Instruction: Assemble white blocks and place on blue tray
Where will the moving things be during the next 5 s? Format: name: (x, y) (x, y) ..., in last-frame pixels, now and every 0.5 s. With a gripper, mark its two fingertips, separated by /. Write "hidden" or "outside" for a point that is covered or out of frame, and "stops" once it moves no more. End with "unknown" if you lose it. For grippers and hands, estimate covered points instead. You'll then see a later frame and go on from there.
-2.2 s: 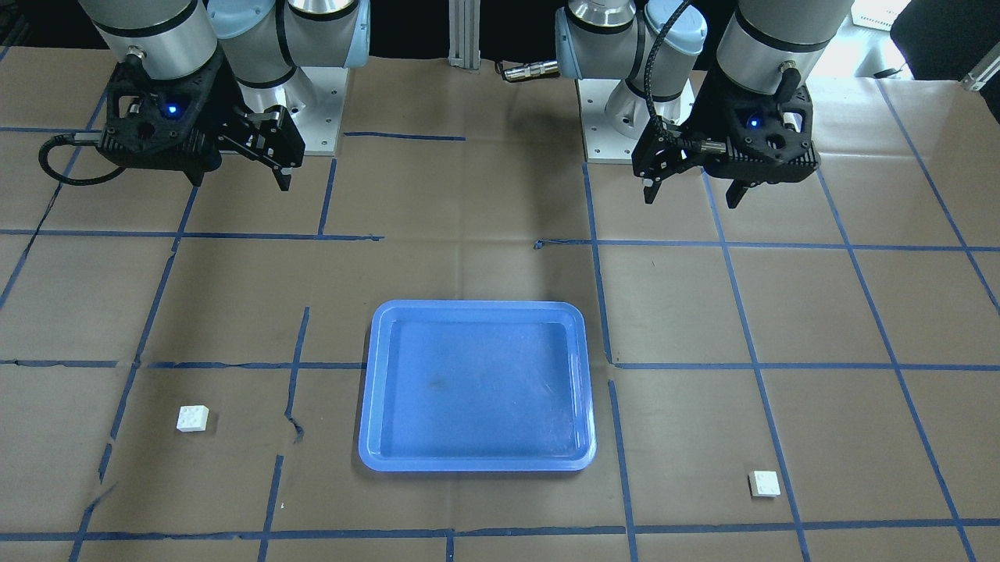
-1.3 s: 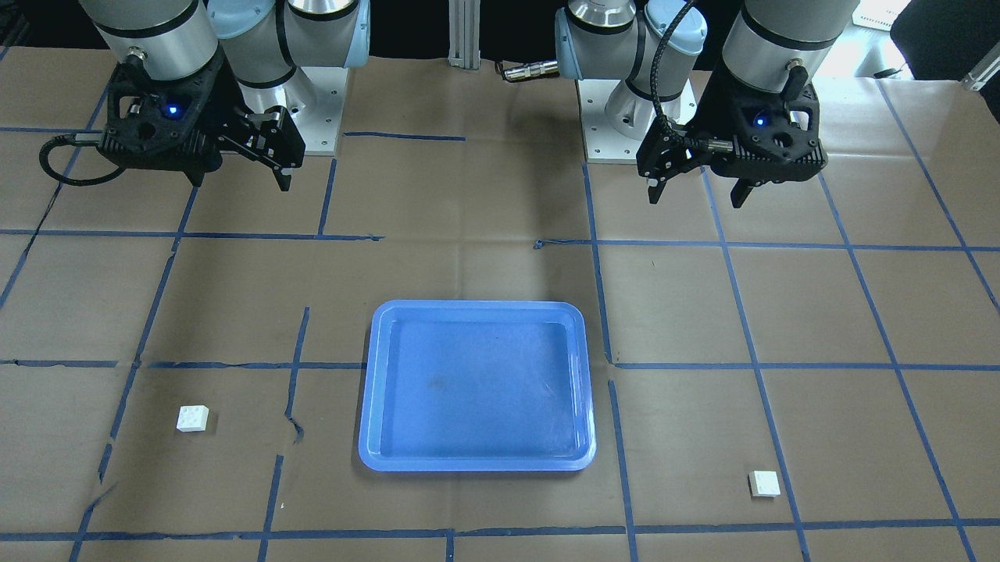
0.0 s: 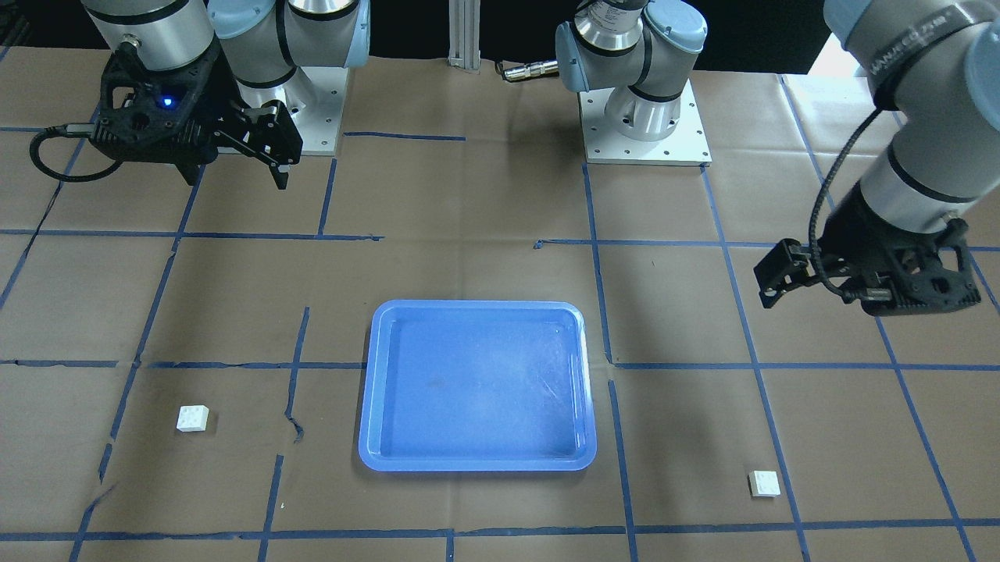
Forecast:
small white block: (764, 484) (764, 484) (764, 484) (764, 484) (764, 484) (764, 484) (764, 479) (733, 463) (638, 422) (544, 382) (502, 364)
robot's left gripper: (837, 294)/(764, 298) (862, 381)/(791, 378) (844, 444)/(777, 434) (808, 458)/(748, 447) (799, 480)/(740, 468) (784, 482)/(736, 472) (774, 481)/(751, 476) (758, 458)/(734, 450) (664, 418)/(644, 400) (549, 386)/(540, 365) (507, 373)/(504, 353)
robot's right gripper: (281, 185)/(200, 181) (281, 185)/(200, 181) (282, 184)/(200, 182) (282, 183)/(199, 184) (281, 182)/(198, 195) (246, 194)/(167, 228) (170, 239)/(114, 300) (124, 294)/(98, 365) (119, 344)/(94, 414) (159, 362)/(145, 425) (179, 382)/(166, 442)

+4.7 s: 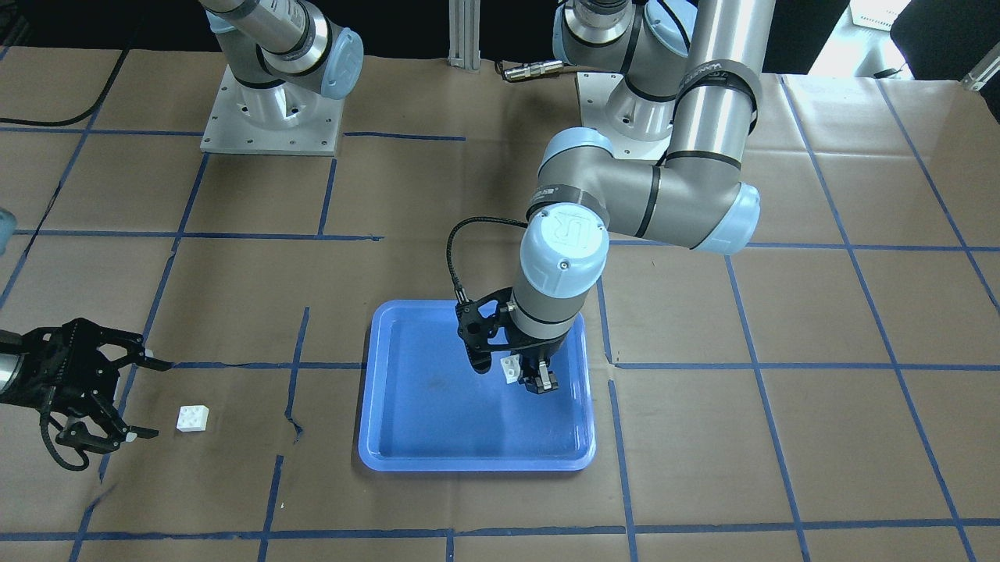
small white block: (512, 368) (497, 362) (485, 373) stops
small white block: (192, 418) (192, 418) (192, 418) (192, 418) (192, 416) (191, 411) (248, 399) (335, 385) (421, 370) (455, 367) (457, 371)
robot's left gripper: (524, 378)/(517, 357) (501, 371)/(499, 350) (491, 380)/(488, 360) (490, 388)/(485, 365) (500, 399)/(489, 347) (541, 357)/(523, 299) (626, 286)/(590, 228) (685, 232)/(623, 189) (704, 197)/(629, 183) (709, 184)/(635, 186) (709, 183)/(636, 186)
robot's right gripper: (168, 370)/(155, 432) (182, 386)/(169, 445) (188, 388)/(177, 445) (193, 396)/(186, 436) (194, 404)/(189, 429) (189, 404)/(184, 427) (234, 374)/(230, 398) (332, 355)/(330, 378) (427, 355)/(424, 376) (458, 358)/(455, 378) (452, 364)/(449, 384)

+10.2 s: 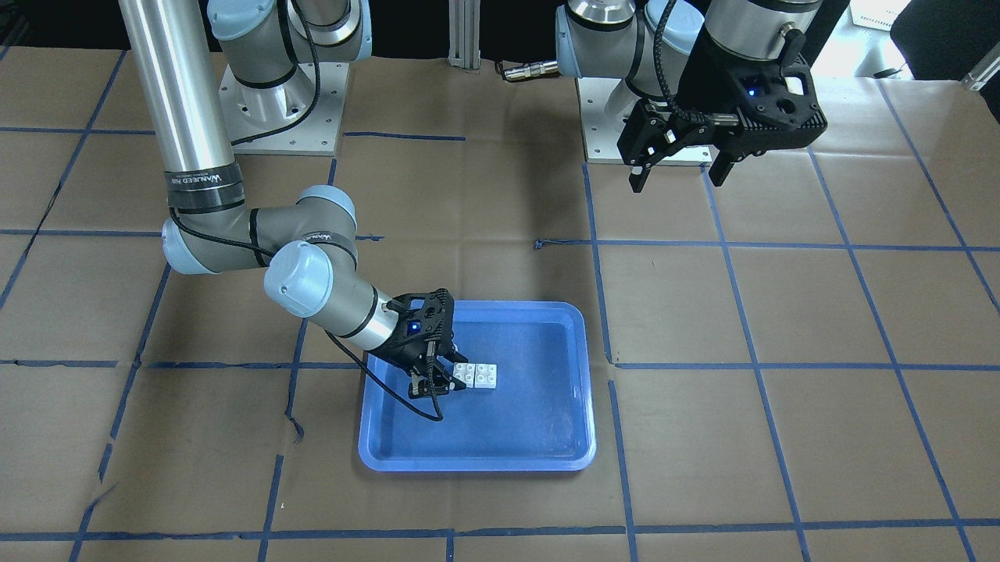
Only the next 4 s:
robot's right gripper: (464, 364)/(462, 385) (466, 358)/(464, 388) (457, 354)/(447, 403) (411, 333)/(376, 385) (341, 297)/(276, 326) (273, 241)/(195, 247) (265, 199)/(182, 199) (284, 199)/(201, 200) (281, 201)/(199, 202)

